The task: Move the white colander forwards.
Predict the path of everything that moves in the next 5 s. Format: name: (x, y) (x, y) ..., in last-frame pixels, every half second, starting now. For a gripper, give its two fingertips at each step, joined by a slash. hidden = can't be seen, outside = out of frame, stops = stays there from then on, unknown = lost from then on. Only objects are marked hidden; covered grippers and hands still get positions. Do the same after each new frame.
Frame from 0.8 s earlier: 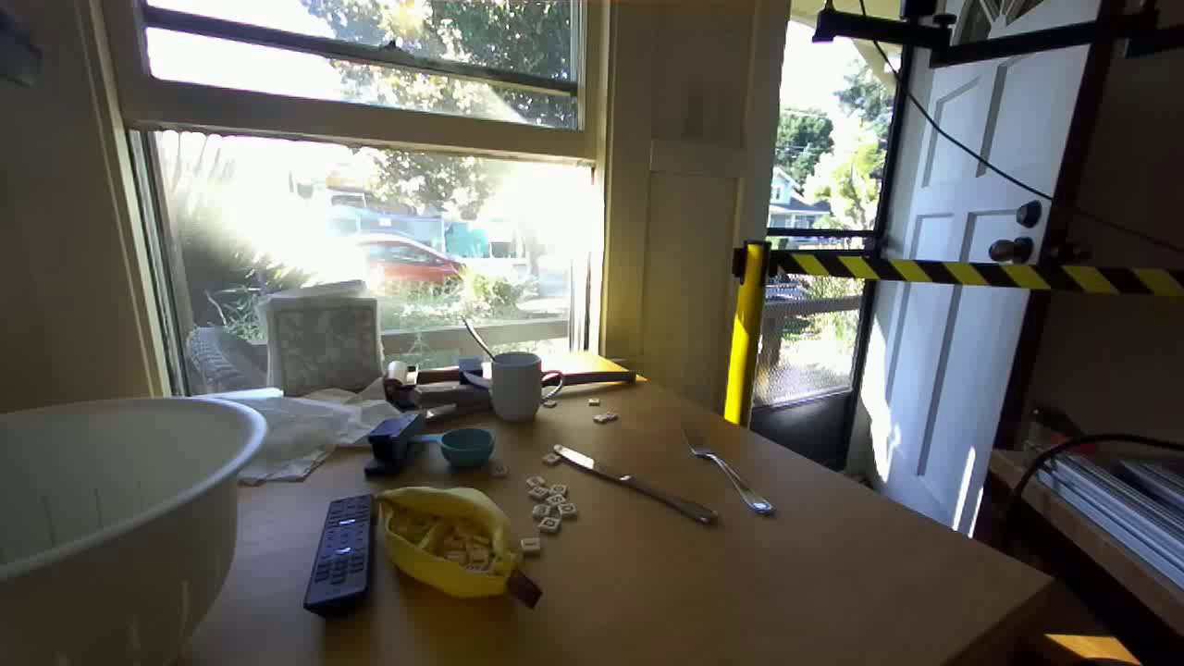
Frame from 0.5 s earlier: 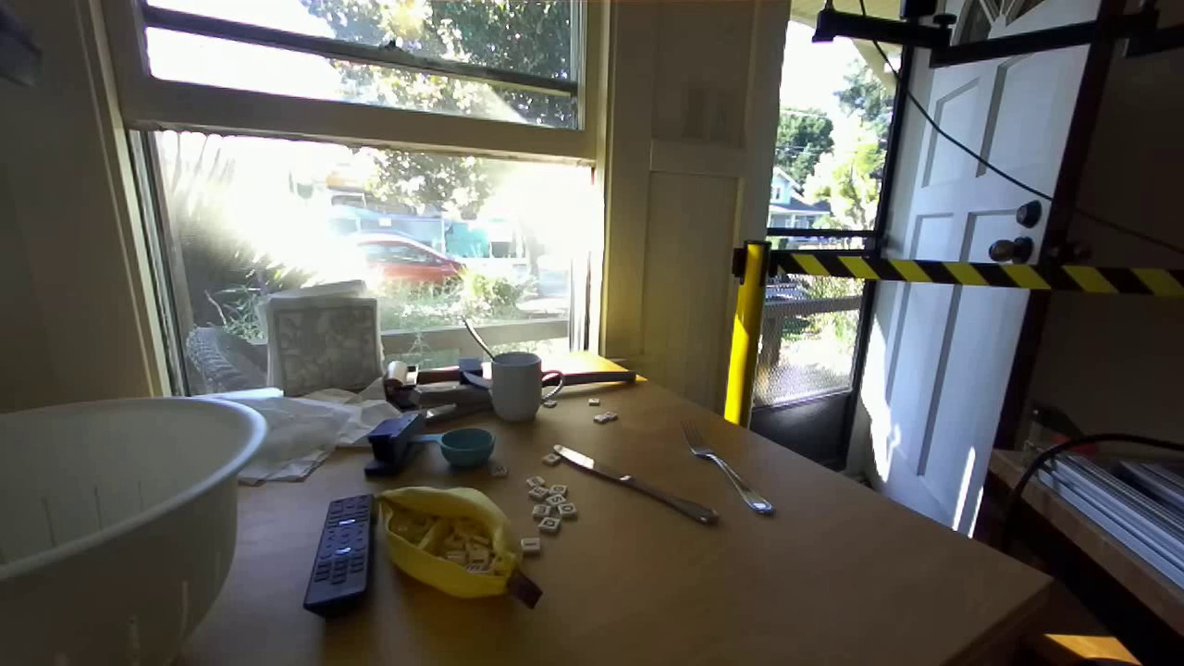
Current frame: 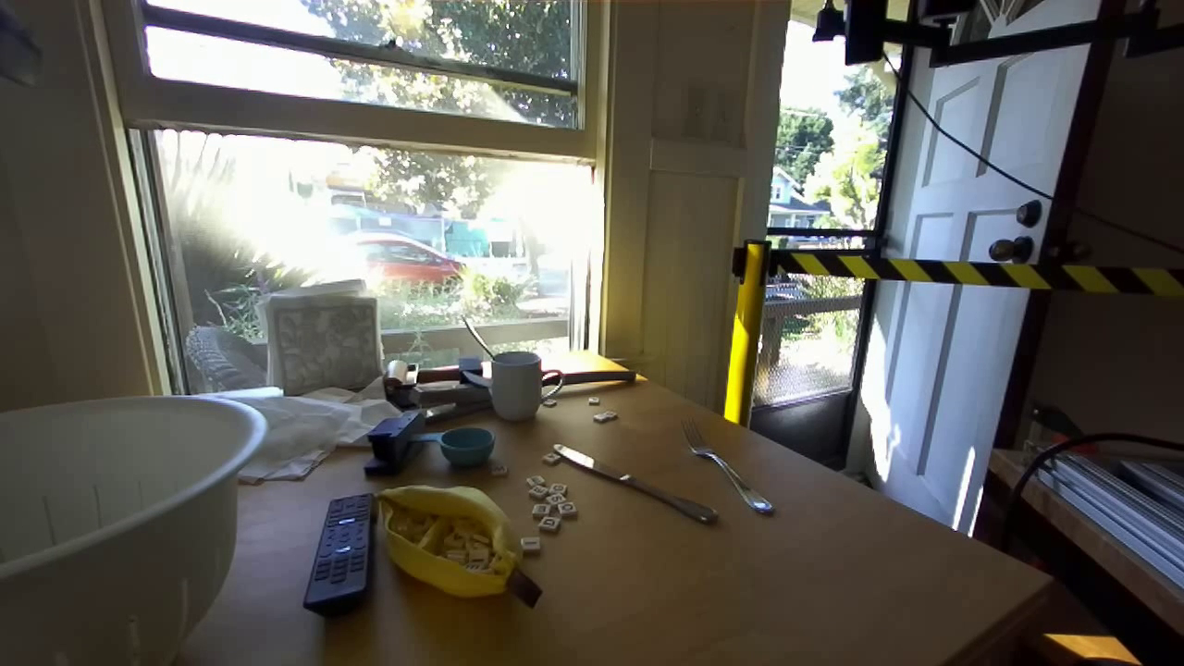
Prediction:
white colander: (78, 529) (78, 529) (78, 529) (78, 529) (78, 529) (78, 529) (76, 530) (69, 534) (102, 554) (218, 567) (353, 578)
gripper: (853, 64)/(922, 22) (649, 205)/(596, 172) (557, 302)/(464, 276) (523, 324)/(421, 299) (396, 383)/(266, 336) (322, 461)/(197, 412) (233, 484)/(166, 455) (232, 454)/(213, 447) (257, 464)/(236, 457) (370, 439)/(357, 432) (501, 447)/(494, 442)

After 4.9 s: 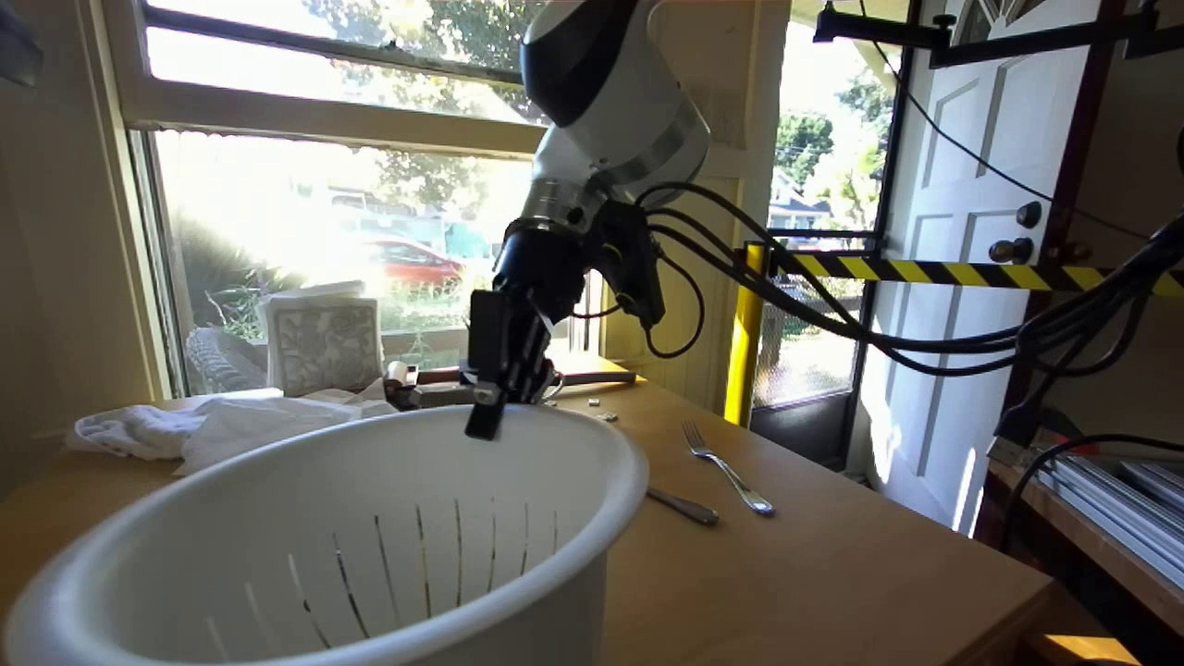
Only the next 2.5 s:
white colander: (344, 577) (408, 582) (472, 586) (524, 590) stops
gripper: (489, 446)/(481, 440) (541, 458)/(536, 454) (560, 461)/(557, 458) (555, 453)/(540, 444) (553, 377)/(502, 362) (538, 264)/(473, 249)

